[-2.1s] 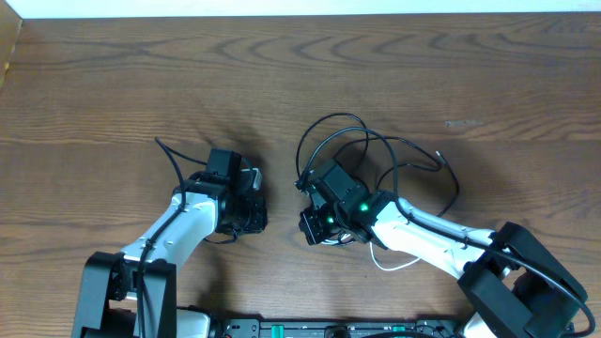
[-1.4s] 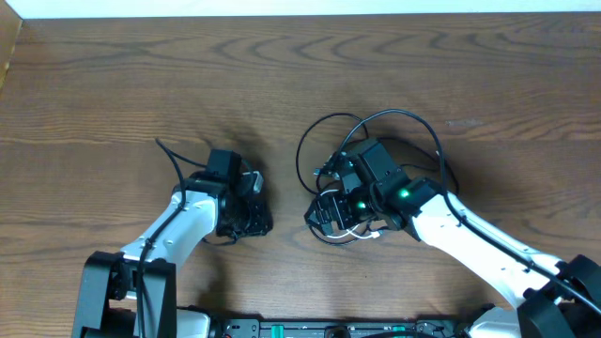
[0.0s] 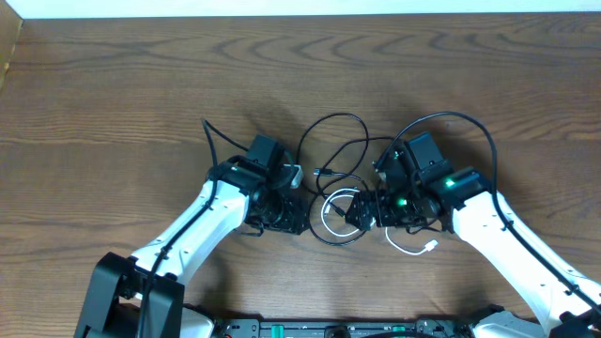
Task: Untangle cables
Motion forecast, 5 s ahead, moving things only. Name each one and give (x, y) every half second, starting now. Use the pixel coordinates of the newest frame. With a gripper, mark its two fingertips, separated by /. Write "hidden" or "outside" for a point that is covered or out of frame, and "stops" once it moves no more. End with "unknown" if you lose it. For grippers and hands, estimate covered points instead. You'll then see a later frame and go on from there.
white cable: (364, 221) (363, 220) (362, 220) (362, 221) (362, 220) (362, 221) (363, 220) (360, 212) (359, 182) (442, 151) (485, 143)
robot's left gripper: (283, 221)/(308, 226) (280, 220)/(306, 225) (280, 220)/(306, 224) (281, 218)/(307, 223) (281, 217)/(307, 222) (282, 217)/(307, 222) (282, 216)/(307, 221) (282, 216)/(307, 221) (279, 215)/(304, 220) (278, 215)/(304, 220) (301, 221)/(324, 224)
robot's right gripper: (347, 218)/(385, 217) (348, 245)/(385, 240) (347, 248)/(384, 257) (346, 226)/(378, 236) (346, 252)/(362, 252) (346, 230)/(381, 227) (365, 213)/(387, 214) (351, 201)/(351, 201) (362, 162)/(362, 162) (506, 106)/(506, 106) (579, 97)/(579, 97)

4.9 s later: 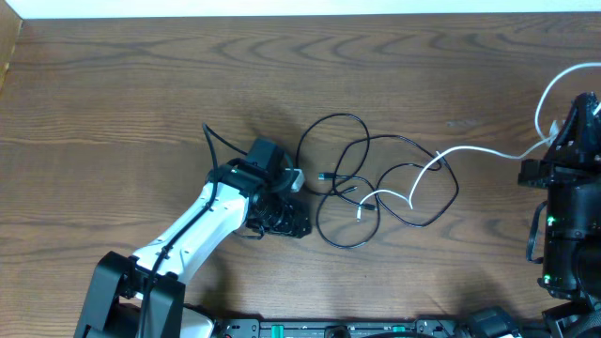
white cable: (490, 143) (464, 146) (447, 150) (443, 150) (439, 150) (437, 149) (422, 155) (385, 175) (367, 199) (364, 196) (362, 196)
long black cable: (386, 190) (387, 191) (387, 191) (387, 191) (387, 191) (389, 196) (389, 204) stops
short black cable: (335, 161) (336, 161) (336, 161) (336, 161) (336, 161) (336, 169) (337, 178) stops
robot's left gripper: (289, 227)/(313, 230) (321, 209)/(345, 210) (330, 200)/(357, 198) (329, 215)/(349, 213) (335, 204)/(355, 201) (343, 204)/(345, 204) (336, 213)/(338, 213) (340, 210)/(342, 210) (319, 217)/(325, 218) (297, 223)/(314, 226) (292, 231)/(321, 230)
robot's right gripper: (582, 97)/(582, 97) (522, 103)/(522, 103) (509, 111)/(509, 111) (503, 112)/(503, 112) (487, 110)/(487, 110) (486, 108)/(486, 108) (469, 100)/(469, 100) (413, 141)/(413, 141) (385, 165)/(385, 165) (374, 161)/(374, 161) (374, 160)/(374, 160)

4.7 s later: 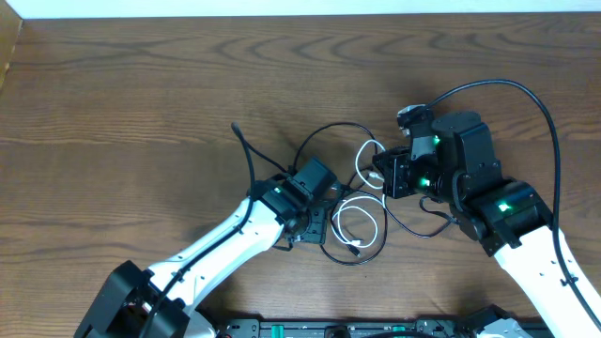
white cable: (362, 195) (362, 196) (362, 197) (362, 199) (361, 199) (359, 198) (363, 191) (389, 160) (470, 153) (515, 164) (474, 181)
long black cable: (390, 208) (390, 208) (390, 208) (390, 208) (390, 208) (390, 208) (390, 208) (390, 208) (393, 206) (403, 204) (403, 204)
short black cable: (335, 179) (335, 179) (335, 179) (335, 179) (335, 179) (335, 179) (335, 179) (335, 178) (342, 176) (353, 173) (353, 173)
robot's left gripper: (291, 227)/(320, 231) (279, 223)/(306, 216) (263, 223)/(300, 208) stops
robot's right gripper: (374, 159)/(374, 159) (375, 161)/(375, 161) (375, 164)/(375, 164) (376, 168)/(376, 168) (376, 174)/(376, 174) (373, 173)/(373, 173) (363, 159)/(363, 159) (424, 107)/(424, 107) outside outside (477, 72)/(477, 72)

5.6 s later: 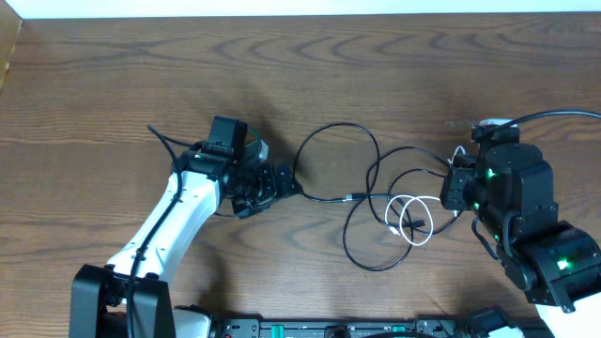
white cable: (424, 200) (424, 198) (423, 198) (416, 202) (408, 205) (403, 206) (397, 207) stops
long black cable: (404, 205) (404, 205) (402, 205) (391, 204) (382, 204) (376, 205) (370, 207) stops
short black cable: (353, 173) (353, 173) (353, 173) (352, 173) (349, 173) (344, 174) stops
robot's left gripper: (272, 203)/(301, 189) (326, 214)/(345, 208) (360, 222)/(375, 217) (325, 234)/(339, 230) (283, 235)/(297, 231) (281, 224)/(296, 220) (310, 216)/(325, 212) (314, 217)/(329, 212) (308, 218)/(322, 213) (304, 221)/(319, 216) (294, 211)/(308, 207)
robot's right gripper: (455, 160)/(455, 160) (451, 162)/(451, 162) (445, 165)/(445, 165) (437, 168)/(437, 168) (422, 171)/(422, 171) stops

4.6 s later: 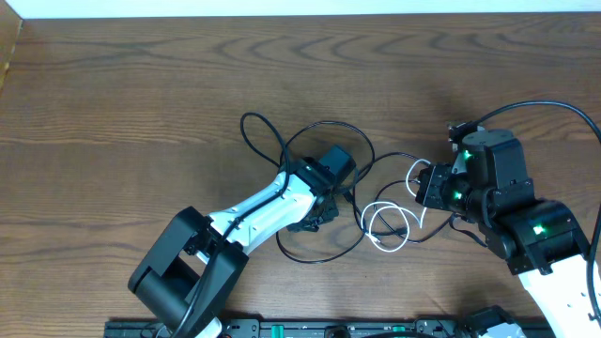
white cable: (397, 208) (397, 208) (397, 208) (397, 209) (397, 209) (395, 207) (390, 199) (385, 191) (379, 174) (378, 167) (393, 169)
robot's left gripper: (303, 219)/(318, 215) (292, 211)/(306, 207) (269, 188)/(284, 182) (215, 202)/(250, 183) stops
robot's right gripper: (421, 174)/(421, 174) (421, 174)/(421, 174) (421, 174)/(421, 174) (420, 176)/(420, 176) (420, 176)/(420, 176) (418, 171)/(418, 171) (393, 157)/(393, 157) (389, 145)/(389, 145) (383, 122)/(383, 122) (386, 119)/(386, 119) (413, 123)/(413, 123)

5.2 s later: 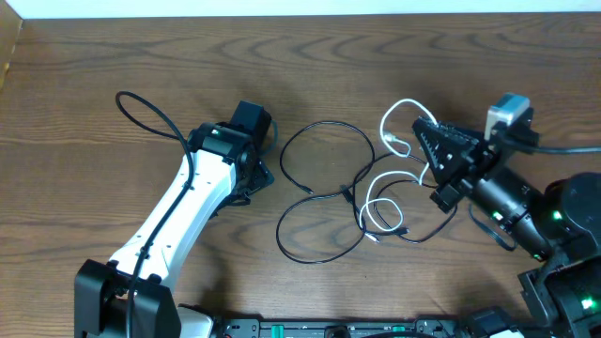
white cable: (398, 170) (413, 178) (422, 187) (433, 195) (436, 198) (430, 199) (427, 199) (417, 190) (399, 174) (457, 119) (545, 127)
robot's right gripper: (416, 124)/(416, 124) (449, 123)/(449, 123) (472, 129)/(472, 129) (505, 147)/(514, 151) (454, 161)/(496, 177) (431, 199)/(472, 213) (401, 219)/(437, 222) (393, 222)/(393, 222) (389, 154)/(389, 154) (511, 119)/(511, 119) outside

